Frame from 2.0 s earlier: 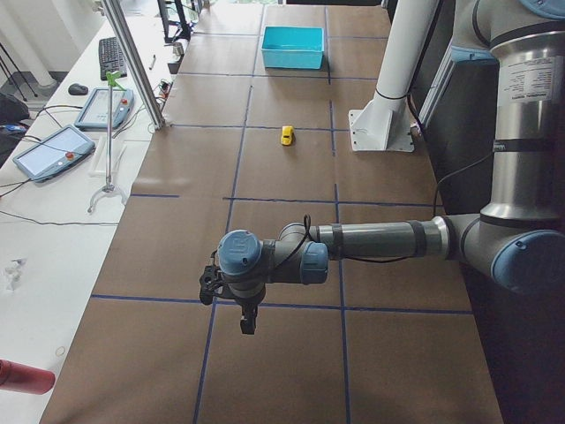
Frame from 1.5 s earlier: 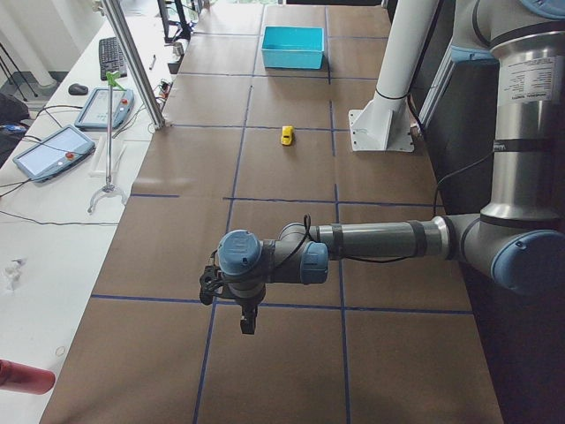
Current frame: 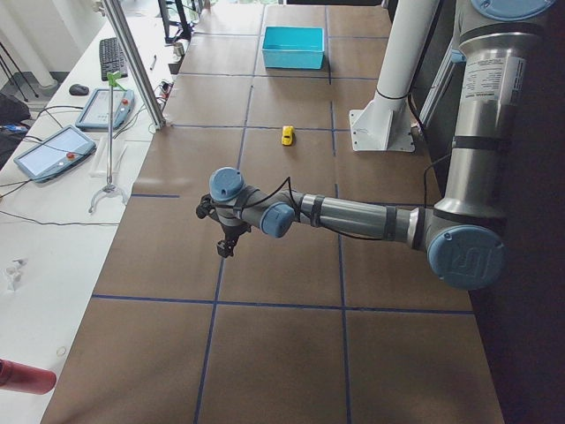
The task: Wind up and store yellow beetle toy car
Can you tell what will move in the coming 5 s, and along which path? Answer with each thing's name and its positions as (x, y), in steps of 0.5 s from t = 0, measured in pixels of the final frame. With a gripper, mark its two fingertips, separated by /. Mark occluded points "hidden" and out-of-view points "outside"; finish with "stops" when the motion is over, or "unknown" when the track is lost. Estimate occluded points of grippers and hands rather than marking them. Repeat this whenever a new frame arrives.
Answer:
robot's left gripper: (231, 259)/(247, 237) (237, 209)/(256, 193) (260, 161)/(280, 150) (271, 129)/(291, 123) (280, 109)/(299, 102) (279, 111)/(299, 109) (278, 119)/(298, 119) (279, 126)/(298, 127) (279, 129)/(297, 129) (282, 130)/(292, 130) (281, 118)/(291, 119)

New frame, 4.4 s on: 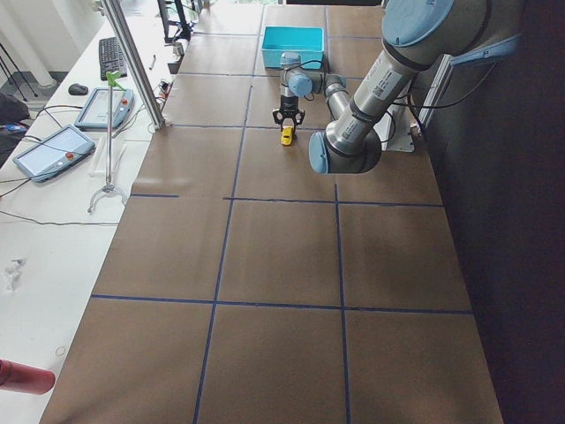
yellow beetle toy car: (287, 135) (283, 130) (278, 124) (276, 120) (278, 122) stops
robot's left gripper: (282, 131)/(293, 131) (282, 122)/(292, 123) (277, 113)/(287, 113) (270, 116)/(281, 116) (273, 116)/(284, 116) (273, 116)/(283, 116) (274, 117)/(284, 117) stops

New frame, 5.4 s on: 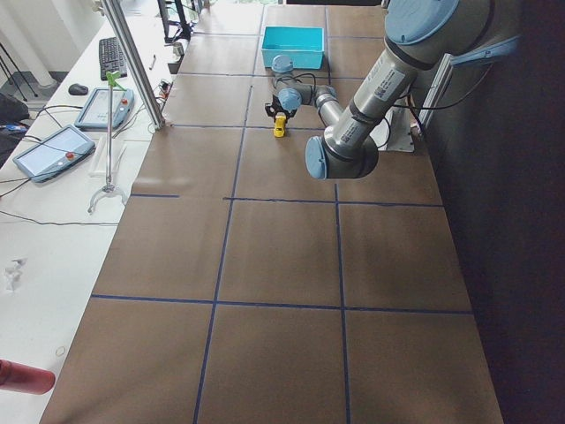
yellow beetle toy car: (279, 126) (280, 131) (279, 136) (279, 140) (279, 140) (280, 140) (283, 125) (287, 100) (291, 75) stops
robot's left gripper: (275, 121)/(285, 121) (275, 126)/(285, 126) (275, 131)/(286, 131) (274, 137)/(284, 137) (274, 140)/(285, 141) (273, 141)/(288, 142) (271, 139)/(290, 141) (271, 140)/(290, 142) (271, 141)/(290, 143) (265, 143)/(285, 144) (250, 149)/(271, 148)

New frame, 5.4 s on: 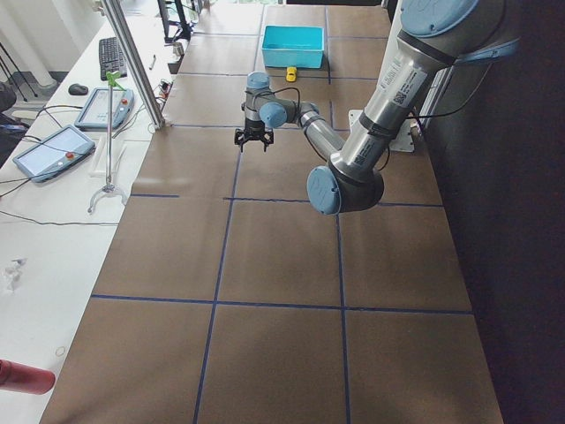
yellow beetle toy car: (291, 74) (291, 74) (291, 74) (291, 74) (291, 74) (291, 74) (291, 74) (290, 73) (290, 61) (291, 42) (291, 42)
robot's left gripper: (238, 154)/(259, 153) (233, 170)/(255, 168) (221, 207)/(244, 201) (233, 262)/(254, 246) (238, 295)/(256, 272) (243, 316)/(256, 286) (242, 316)/(254, 284) (242, 310)/(250, 277) (246, 311)/(250, 278) stops
robot's right gripper: outside (282, 8)/(276, 1) (286, 26)/(275, 20) (292, 45)/(277, 40) (298, 58)/(282, 55) (297, 68)/(281, 65) (295, 71)/(280, 68) (292, 72)/(283, 70) (293, 65)/(285, 64) (293, 42)/(285, 40) (297, 27)/(289, 26)

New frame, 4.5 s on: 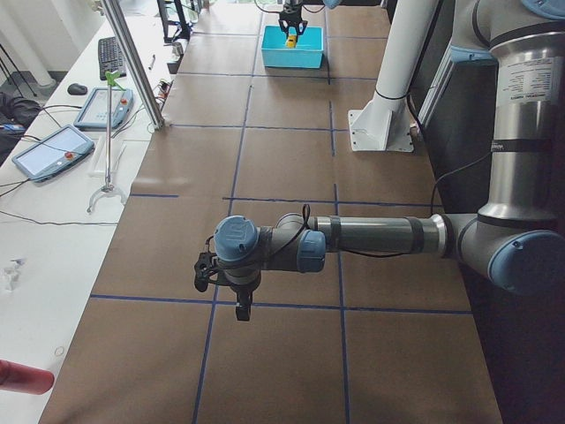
robot's right gripper: (294, 41)/(285, 39) (297, 27)/(289, 26) (293, 37)/(286, 36) (291, 47)/(283, 46) (289, 50)/(282, 49) (290, 50)/(281, 49) (294, 45)/(278, 44) (292, 27)/(277, 24) (291, 6)/(279, 1) outside outside

